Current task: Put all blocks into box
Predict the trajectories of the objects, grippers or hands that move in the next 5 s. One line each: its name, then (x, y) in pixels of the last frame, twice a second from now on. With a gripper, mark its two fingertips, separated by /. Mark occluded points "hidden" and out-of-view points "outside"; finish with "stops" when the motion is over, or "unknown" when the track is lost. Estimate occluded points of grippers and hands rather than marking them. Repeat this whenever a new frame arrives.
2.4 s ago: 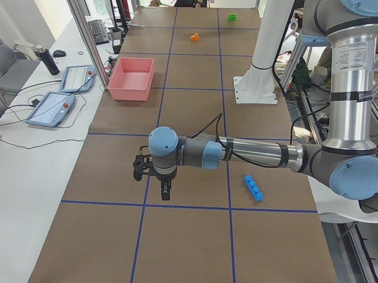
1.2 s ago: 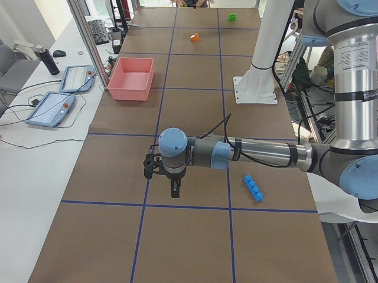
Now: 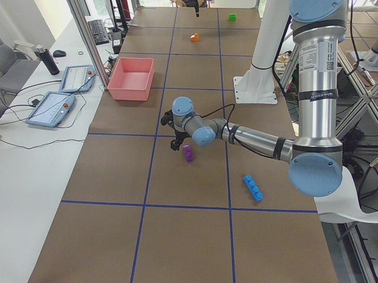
purple block: (188, 153) (188, 153) (187, 152) (187, 151) (177, 121) (166, 93) (154, 86) (142, 80) (136, 78) (137, 84) (138, 87)
orange block: (194, 37) (194, 37) (194, 37) (194, 37) (194, 37) (194, 37) (194, 37) (194, 37) (194, 37) (194, 37) (186, 38)
robot's left gripper: (177, 149)/(189, 137) (180, 153)/(194, 145) (180, 155)/(193, 147) (182, 151)/(187, 148) (173, 127)/(177, 123) (161, 93)/(164, 89) (146, 71)/(148, 67) (134, 74)/(136, 71) (132, 78)/(135, 75) (131, 78)/(135, 72) (131, 74)/(136, 66)
robot's right gripper: (198, 17)/(197, 14) (199, 19)/(198, 15) (199, 20)/(198, 16) (199, 20)/(198, 17) (199, 22)/(198, 18) (200, 29)/(199, 24) (196, 33)/(196, 28) (195, 38)/(196, 32) (195, 41)/(195, 35) (195, 41)/(195, 36) (193, 38)/(193, 36)

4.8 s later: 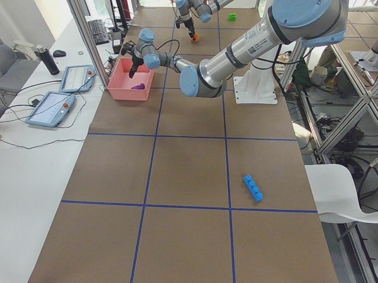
orange block: (194, 37) (177, 39) (160, 42) (151, 58) (142, 75) (139, 80) stops
long blue block: (253, 188) (253, 188) (253, 188) (253, 188) (253, 188) (253, 188) (253, 188) (253, 187) (252, 187) (236, 170) (209, 142)
robot's left gripper: (131, 77)/(135, 70) (134, 75)/(139, 66) (148, 95)/(155, 85) (170, 125)/(178, 115) (191, 156)/(200, 144) (213, 182)/(225, 171) (235, 186)/(250, 176) (244, 186)/(257, 178) (249, 187)/(254, 183) (242, 172)/(246, 169) (205, 141)/(209, 137)
robot's right gripper: (195, 40)/(195, 36) (186, 38)/(186, 35) (157, 43)/(158, 41) (135, 56)/(138, 54) (133, 67)/(137, 63) (130, 62)/(137, 58) (135, 53)/(142, 50) (144, 51)/(149, 47) (151, 47)/(156, 43) (163, 36)/(167, 33) (183, 29)/(185, 25)

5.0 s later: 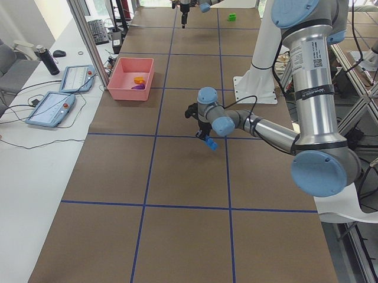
long blue block: (208, 141) (180, 108) (153, 78) (137, 71) (124, 67) (124, 74) (125, 81) (125, 86) stops
green block: (232, 17) (232, 17) (232, 17) (232, 17) (232, 17) (232, 17) (232, 17) (227, 18) (204, 24) (181, 29) (160, 37)
robot's left gripper: (203, 139)/(207, 136) (173, 104)/(176, 101) (150, 77)/(152, 73) (130, 66)/(131, 63) (122, 67)/(124, 63) (123, 69)/(125, 64) (128, 65)/(131, 55) (137, 80)/(141, 70) (145, 113)/(153, 102) (151, 143)/(161, 131) (167, 167)/(174, 151)
robot's right gripper: (184, 29)/(185, 24) (200, 23)/(200, 18) (217, 20)/(215, 15) (224, 19)/(222, 14) (226, 19)/(225, 15) (230, 20)/(228, 15) (233, 20)/(232, 16) (232, 20)/(231, 19) (214, 24)/(214, 23) (184, 27)/(184, 26) (156, 39)/(157, 38)

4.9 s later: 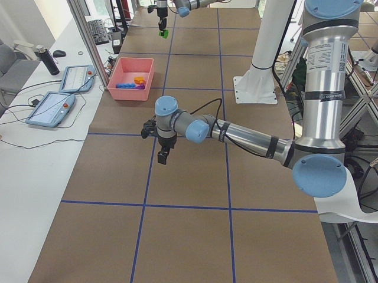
green block: (164, 34) (148, 51) (138, 67) (138, 83) stops
robot's left gripper: (164, 164)/(172, 149) (175, 171)/(182, 154) (177, 170)/(184, 153) (177, 170)/(184, 153) (177, 169)/(184, 152) (177, 168)/(184, 151) (176, 167)/(184, 150) (178, 166)/(185, 150) (180, 165)/(187, 149) stops
robot's right gripper: (162, 36)/(163, 35) (141, 51)/(143, 49) (135, 66)/(138, 64) (129, 57)/(136, 52) (132, 48)/(138, 43) (137, 56)/(143, 51) (139, 60)/(144, 55) (138, 62)/(143, 57) (139, 64)/(143, 59) (140, 64)/(142, 62) (138, 59)/(138, 59)

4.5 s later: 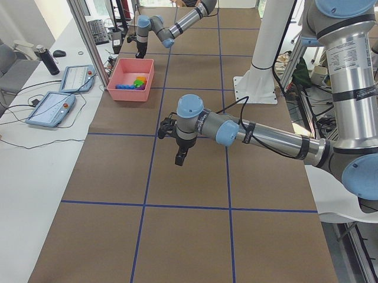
small blue block: hidden hidden hidden hidden hidden hidden hidden hidden (127, 49) (137, 74) (137, 74)
robot's right gripper: (140, 64)/(142, 62) (138, 60)/(138, 60) (136, 59)/(138, 57) (135, 59)/(138, 52) (137, 61)/(139, 54) (136, 63)/(138, 57) (136, 64)/(137, 60) (129, 57)/(130, 55) (129, 54)/(131, 51) (136, 67)/(139, 61) (155, 56)/(158, 50)

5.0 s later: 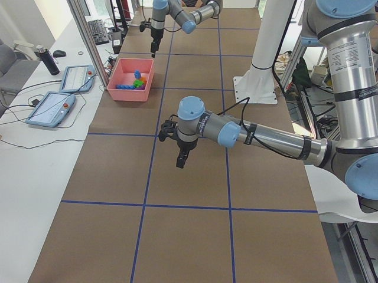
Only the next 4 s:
robot's left gripper: (181, 167)/(188, 150) (177, 181)/(184, 163) (180, 185)/(186, 167) (183, 188)/(188, 169) (187, 191)/(191, 172) stops
robot's right gripper: (156, 55)/(159, 49) (176, 37)/(179, 30) (183, 16)/(184, 10) (195, 5)/outside (200, 5)/outside stops

